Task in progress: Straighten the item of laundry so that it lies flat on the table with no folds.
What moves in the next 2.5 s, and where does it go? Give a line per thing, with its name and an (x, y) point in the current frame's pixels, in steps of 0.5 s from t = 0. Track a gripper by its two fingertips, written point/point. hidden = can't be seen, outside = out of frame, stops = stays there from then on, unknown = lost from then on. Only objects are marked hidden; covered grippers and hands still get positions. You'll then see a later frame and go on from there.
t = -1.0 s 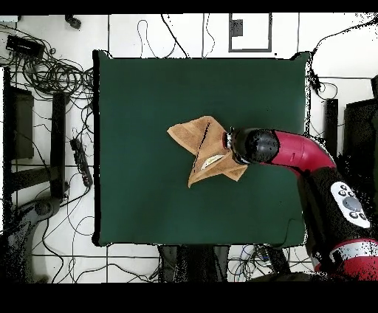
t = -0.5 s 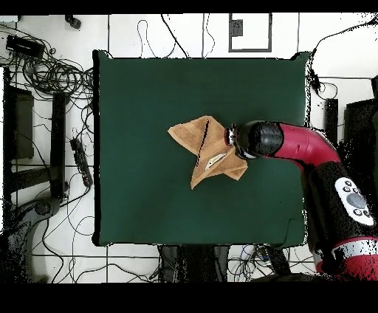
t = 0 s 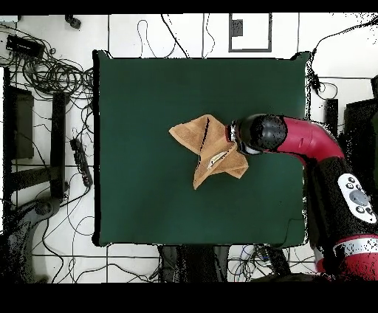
orange towel: (211, 148) (215, 146) (221, 144) (226, 144) (228, 146) (227, 148)
gripper: (236, 131)/(236, 131) (239, 128)/(239, 128) (245, 128)/(245, 128) (249, 133)/(249, 133) (248, 138)/(248, 138) (245, 140)/(245, 140)

